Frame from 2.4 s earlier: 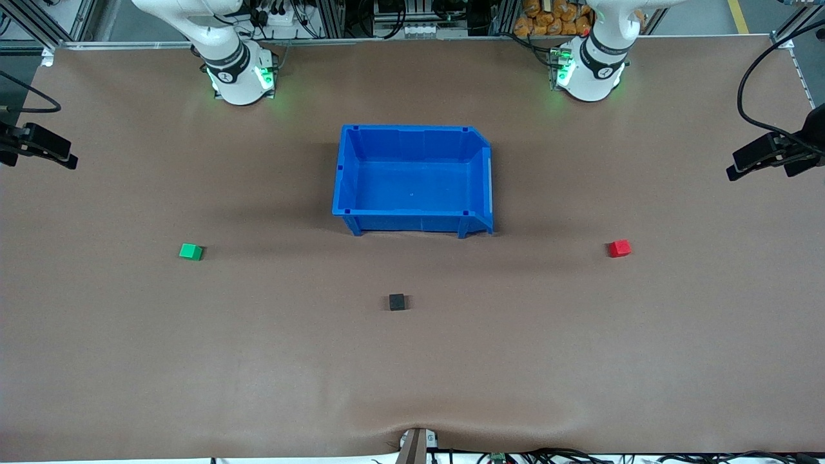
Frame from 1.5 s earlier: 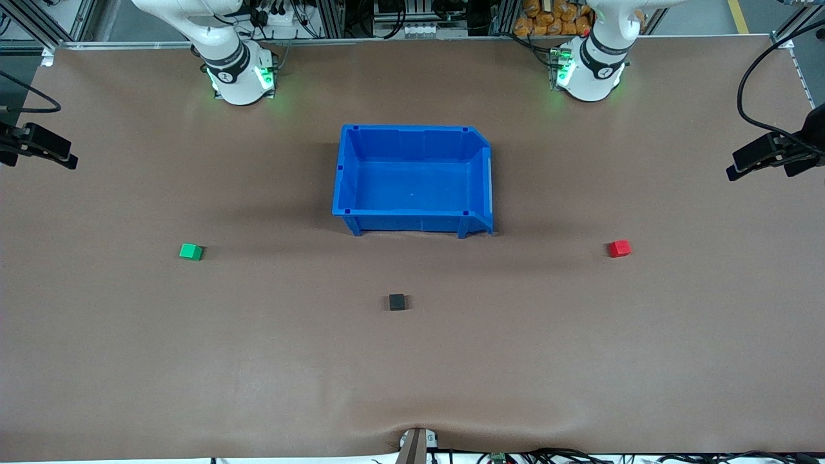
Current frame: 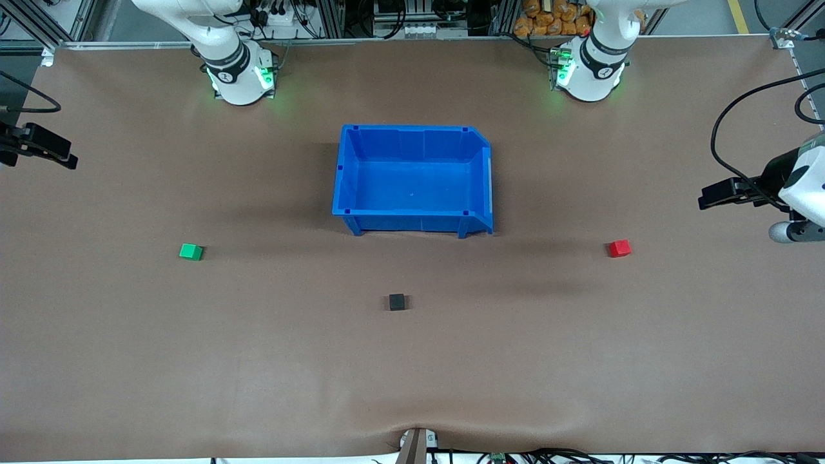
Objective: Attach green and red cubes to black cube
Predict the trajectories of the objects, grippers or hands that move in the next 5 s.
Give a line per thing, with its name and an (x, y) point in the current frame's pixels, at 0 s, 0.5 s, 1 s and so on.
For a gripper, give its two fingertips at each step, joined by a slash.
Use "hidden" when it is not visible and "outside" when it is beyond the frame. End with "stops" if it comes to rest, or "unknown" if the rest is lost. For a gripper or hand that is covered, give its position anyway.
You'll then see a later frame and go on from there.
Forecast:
robot's left gripper: (703, 208)/(754, 205) (704, 218)/(755, 215) (690, 229)/(742, 227) (652, 247)/(700, 248) (641, 257)/(686, 256) (617, 270)/(658, 265) (610, 269)/(648, 265) (611, 264)/(648, 261) (602, 259)/(637, 256) (604, 256)/(637, 253) (612, 255)/(639, 253)
robot's right gripper: (19, 162)/(74, 164) (19, 162)/(74, 164) (19, 162)/(74, 164) (21, 163)/(76, 165) (25, 165)/(80, 167) (50, 178)/(103, 179) (102, 215)/(149, 213) (136, 234)/(174, 235) (150, 262)/(183, 264) (177, 257)/(208, 258) (180, 253)/(210, 254)

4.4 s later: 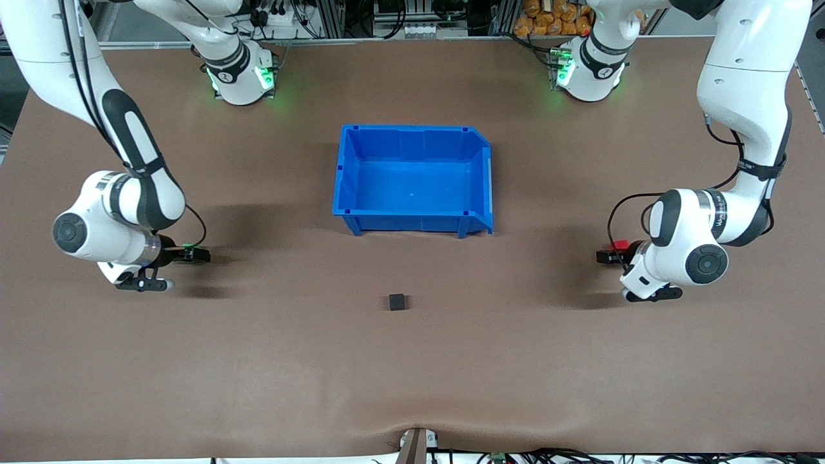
green cube: (191, 251) (191, 251) (191, 251) (191, 251) (181, 258) (171, 266) (174, 276) (191, 289) (206, 292) (230, 300) (260, 305)
red cube: (620, 249) (620, 249) (620, 249) (620, 249) (616, 254) (615, 268) (576, 283) (529, 293) (484, 297) (461, 298) (445, 298)
robot's left gripper: (603, 256)/(637, 253) (611, 255)/(640, 252) (612, 254)/(635, 253) (615, 254)/(629, 253) (608, 259)/(621, 257) (611, 274)/(623, 270) (575, 293)/(585, 284) (533, 303)/(537, 288) (482, 304)/(484, 289) (453, 300)/(454, 286) (447, 306)/(447, 292)
robot's right gripper: (175, 258)/(206, 258) (180, 253)/(211, 254) (183, 252)/(208, 253) (189, 249)/(202, 249) (177, 257)/(191, 255) (166, 265)/(180, 260) (168, 278)/(182, 269) (184, 293)/(196, 280) (198, 297)/(207, 283) (222, 304)/(228, 289) (263, 313)/(267, 298)

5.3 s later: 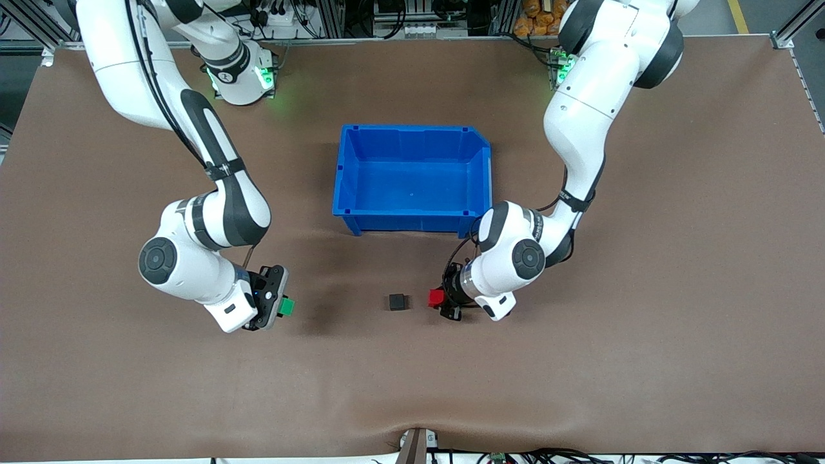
green cube: (282, 307) (286, 309) (294, 307) (297, 306) (307, 307) (319, 308) (330, 309) hidden hidden hidden hidden
red cube: (437, 298) (427, 296) (420, 294) (416, 293) (414, 293) (412, 293) (412, 293) (407, 286) (401, 280) stops
black cube: (397, 302) (397, 302) (397, 302) (397, 302) (398, 302) (398, 302) (398, 303) (392, 296) (384, 289) (380, 285) (379, 285)
robot's left gripper: (438, 304)/(439, 290) (428, 304)/(429, 290) (421, 302)/(422, 288) (417, 300)/(419, 287) (413, 299)/(415, 286) (414, 300)/(416, 287) (413, 299)/(414, 285) (411, 296)/(411, 282) (402, 286)/(402, 272) stops
robot's right gripper: (279, 314)/(283, 299) (281, 317)/(287, 301) (289, 314)/(295, 299) (290, 314)/(296, 299) (304, 309)/(311, 295) (312, 315)/(319, 301) (324, 315)/(330, 301) (328, 313)/(335, 299) (337, 314)/(344, 300) (338, 314)/(344, 301) (341, 304)/(346, 291)

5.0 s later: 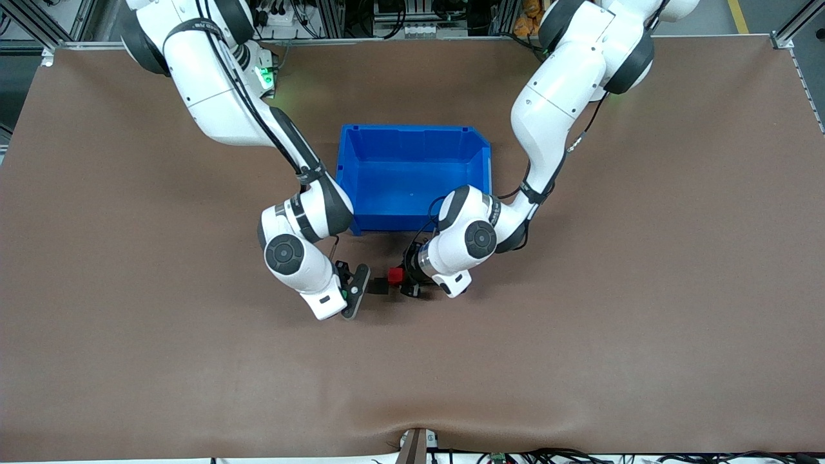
robot's left gripper: (399, 283)/(399, 268) (399, 283)/(400, 268) (406, 296)/(408, 264) (430, 313)/(430, 278) (442, 321)/(445, 287) (480, 336)/(485, 299) (537, 332)/(557, 298) (625, 307)/(658, 279) (713, 259)/(761, 236) (720, 205)/(776, 194) (717, 188)/(768, 180)
robot's right gripper: (342, 304)/(347, 291) (352, 298)/(356, 284) (361, 292)/(365, 279) (365, 290)/(368, 277) (364, 295)/(371, 270) (359, 301)/(369, 269) (326, 302)/(343, 268) (234, 309)/(264, 276) (121, 279)/(161, 250) (77, 230)/(123, 215) (64, 182)/(113, 180)

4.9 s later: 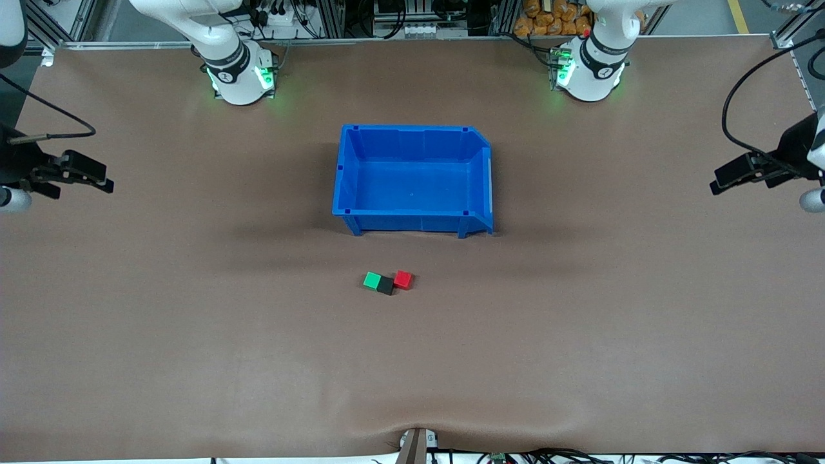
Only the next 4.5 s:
robot's left gripper: (716, 194)/(767, 186) (719, 188)/(770, 180) (720, 185)/(773, 179) (719, 184)/(773, 180) (723, 182)/(778, 180) (737, 178)/(793, 176) (739, 176)/(796, 175) (732, 177)/(789, 176) stops
robot's right gripper: (62, 194)/(111, 188) (58, 166)/(108, 168) (45, 155)/(95, 158) (32, 151)/(82, 157) (34, 151)/(84, 156) (34, 150)/(85, 155) (35, 150)/(85, 155) stops

